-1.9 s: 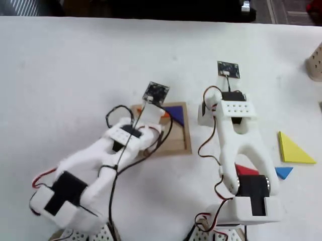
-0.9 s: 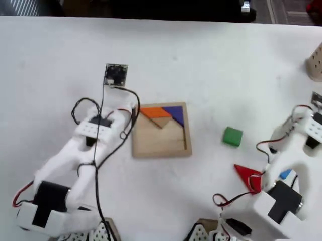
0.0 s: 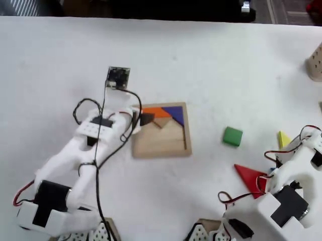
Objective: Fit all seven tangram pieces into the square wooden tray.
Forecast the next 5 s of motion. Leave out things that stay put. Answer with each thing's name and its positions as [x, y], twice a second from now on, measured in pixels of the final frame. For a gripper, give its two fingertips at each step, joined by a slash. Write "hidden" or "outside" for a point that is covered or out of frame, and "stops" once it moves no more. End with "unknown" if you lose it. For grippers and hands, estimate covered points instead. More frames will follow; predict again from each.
small blue triangle: [280, 172] [278, 172] [275, 172] [273, 172] [271, 171] [270, 171] [268, 167] hidden [265, 161] stops
right gripper: [280, 165]/[295, 175] [278, 164]/[292, 175] [277, 163]/[290, 175] [275, 162]/[287, 175] [272, 161]/[284, 174] [270, 159]/[283, 173] [268, 154]/[280, 167] [258, 138]/[271, 148] [263, 139]/[277, 149] [264, 154]/[279, 162] [259, 157]/[274, 164]

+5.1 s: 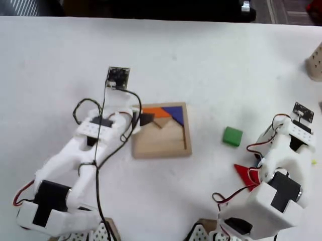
small blue triangle: [263, 161] [261, 160] [245, 148] [196, 143] [172, 141] [173, 139] stops
left gripper: [122, 114]/[154, 117] [122, 114]/[154, 117] [118, 113]/[149, 115] [116, 112]/[147, 113] [115, 111]/[146, 112] [116, 113]/[147, 114] [113, 111]/[145, 112] [112, 108]/[143, 106] [139, 124]/[158, 124] [167, 139]/[174, 142] [172, 139]/[177, 142]
right gripper: [259, 158]/[273, 165] [258, 156]/[269, 163] [244, 142]/[253, 146] [194, 139]/[203, 139] [170, 139]/[178, 135] [167, 141]/[176, 130] [169, 136]/[178, 123] [188, 117]/[198, 110] [210, 120]/[222, 117] [232, 122]/[245, 125] [236, 123]/[250, 127]

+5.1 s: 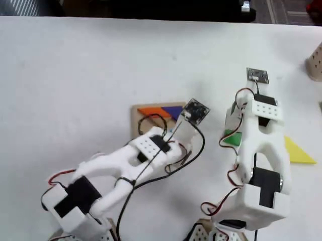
small blue triangle: [172, 137] hidden hidden [170, 131] [178, 133] [183, 136] stops
left gripper: [172, 138]/[177, 142] [171, 132]/[176, 135] [167, 123]/[173, 126] [154, 133]/[160, 135] [167, 135]/[173, 138] [171, 138]/[177, 141] [164, 133]/[170, 136] [165, 132]/[171, 135] [171, 131]/[177, 134] [173, 129]/[178, 132] [170, 128]/[176, 131]

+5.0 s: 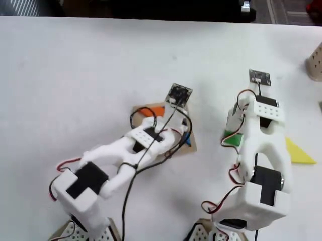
left gripper: [170, 128]/[176, 131] [169, 125]/[175, 128] [148, 114]/[154, 117] [121, 105]/[130, 105] [110, 102]/[134, 97] [108, 102]/[140, 93] [109, 100]/[140, 92] stops
right gripper: [238, 124]/[252, 128] [238, 124]/[252, 128] [243, 126]/[256, 129] [240, 134]/[257, 138] [232, 138]/[251, 142] [227, 137]/[247, 142] [225, 135]/[245, 142] [223, 133]/[242, 141] [223, 133]/[241, 140] [223, 132]/[239, 138] [221, 130]/[237, 136]

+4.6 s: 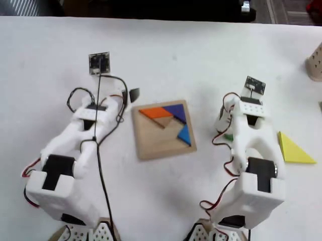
green square: [231, 134] [228, 133] [226, 131] [224, 131] hidden hidden hidden [168, 132] [168, 132] [170, 132] [172, 133]
left gripper: [109, 99]/[139, 92] [109, 99]/[139, 91] [109, 99]/[139, 91] [105, 97]/[136, 88] [97, 94]/[128, 83] [94, 92]/[124, 81] [94, 92]/[124, 81] [95, 94]/[125, 84] [117, 106]/[137, 104] [144, 119]/[155, 122] [161, 128]/[167, 131]
right gripper: [223, 132]/[239, 138] [221, 130]/[236, 136] [218, 129]/[234, 134] [209, 128]/[224, 130] [190, 127]/[205, 125] [170, 131]/[184, 124] [162, 136]/[177, 127] [191, 135]/[210, 130] [216, 138]/[237, 136] [220, 140]/[241, 140] [220, 140]/[241, 140]

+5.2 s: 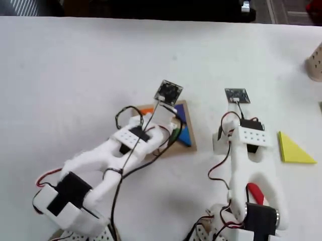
small blue triangle: [184, 136] [184, 136] [184, 136] [185, 135] [188, 130] stops
green square: [171, 133] [170, 132] [172, 132] hidden [179, 119] stops
purple triangle: [177, 112] [177, 112] [177, 112] [177, 112] [178, 106] stops
left gripper: [160, 127]/[166, 130] [156, 127]/[163, 130] [159, 138]/[166, 141] [169, 137]/[175, 140] [170, 128]/[176, 132] [162, 123]/[168, 126] [159, 120]/[165, 123] [150, 117]/[156, 119] [143, 115]/[150, 118] [138, 114]/[145, 116] [133, 113]/[140, 115]
right gripper: [220, 140]/[241, 140] [220, 140]/[241, 140] [219, 141]/[239, 141] [219, 141]/[239, 141] [219, 141]/[239, 141] [220, 141]/[240, 141] [221, 141]/[241, 141] [221, 145]/[242, 143] [231, 147]/[252, 147] [243, 148]/[264, 150] [253, 150]/[274, 153]

